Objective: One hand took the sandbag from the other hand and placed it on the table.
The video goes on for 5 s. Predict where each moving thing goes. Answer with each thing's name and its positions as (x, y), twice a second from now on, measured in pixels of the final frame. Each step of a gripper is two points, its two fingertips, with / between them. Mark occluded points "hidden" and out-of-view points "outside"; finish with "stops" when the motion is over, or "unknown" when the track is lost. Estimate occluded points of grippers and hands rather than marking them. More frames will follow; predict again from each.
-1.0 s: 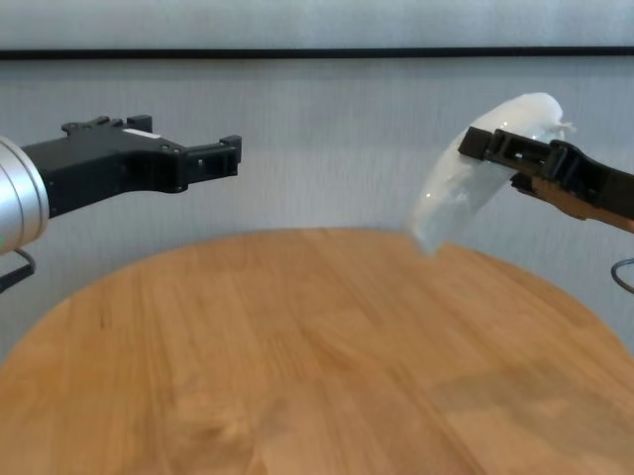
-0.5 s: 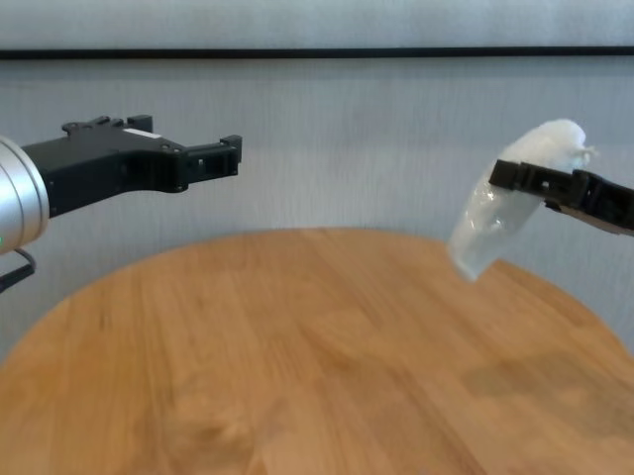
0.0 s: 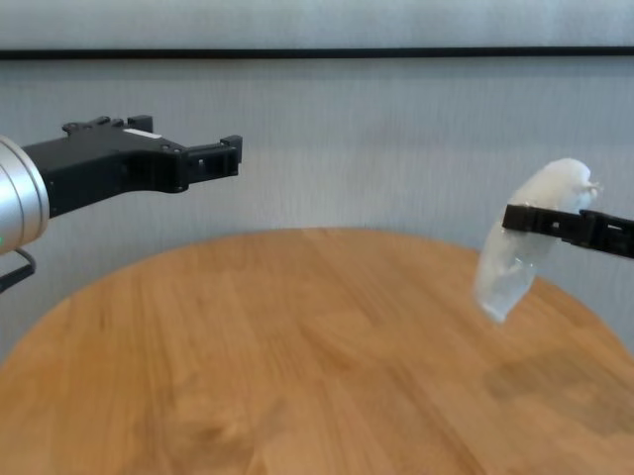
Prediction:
white plastic-wrapped sandbag: (531, 235) (536, 269) (534, 292) (528, 304) (504, 306) (482, 307) stops
robot's left gripper: (144, 107)/(227, 126) (144, 107)/(227, 126) (144, 107)/(227, 126) (144, 107)/(227, 126) (144, 107)/(227, 126) (144, 107)/(227, 126) (144, 107)/(227, 126) (144, 107)/(227, 126) (140, 107)/(223, 126) (124, 110)/(209, 127) (105, 118)/(192, 131)
robot's right gripper: (505, 213)/(528, 221) (508, 247)/(534, 252) (503, 277)/(529, 278) (497, 288)/(524, 288) (493, 285)/(526, 285) (488, 283)/(534, 284) (487, 282)/(536, 283) (487, 282)/(536, 283) (475, 269)/(524, 269) (421, 219)/(472, 214) (361, 169)/(417, 162)

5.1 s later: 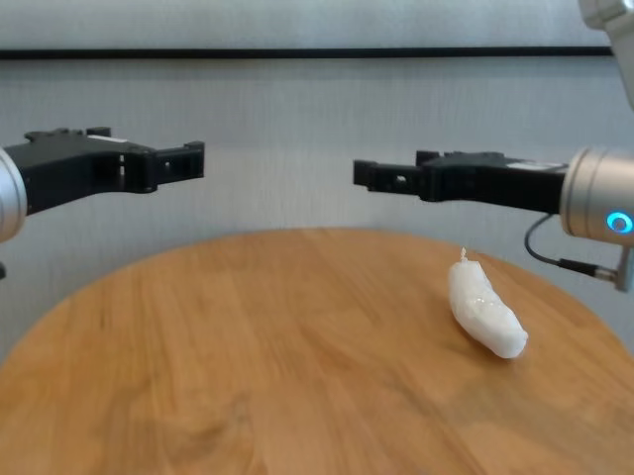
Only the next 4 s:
robot's left gripper: (102, 119)/(189, 132) (101, 123)/(187, 137) (115, 121)/(200, 141) (126, 119)/(210, 145) (127, 118)/(211, 145) (127, 119)/(210, 145) (113, 120)/(197, 145) (77, 126)/(165, 148) (69, 131)/(158, 151)
robot's right gripper: (353, 162)/(411, 155) (332, 155)/(393, 150) (322, 181)/(385, 177) (320, 190)/(382, 186) (321, 189)/(382, 185) (321, 189)/(383, 185) (313, 194)/(375, 188) (303, 195)/(366, 187) (302, 192)/(366, 183)

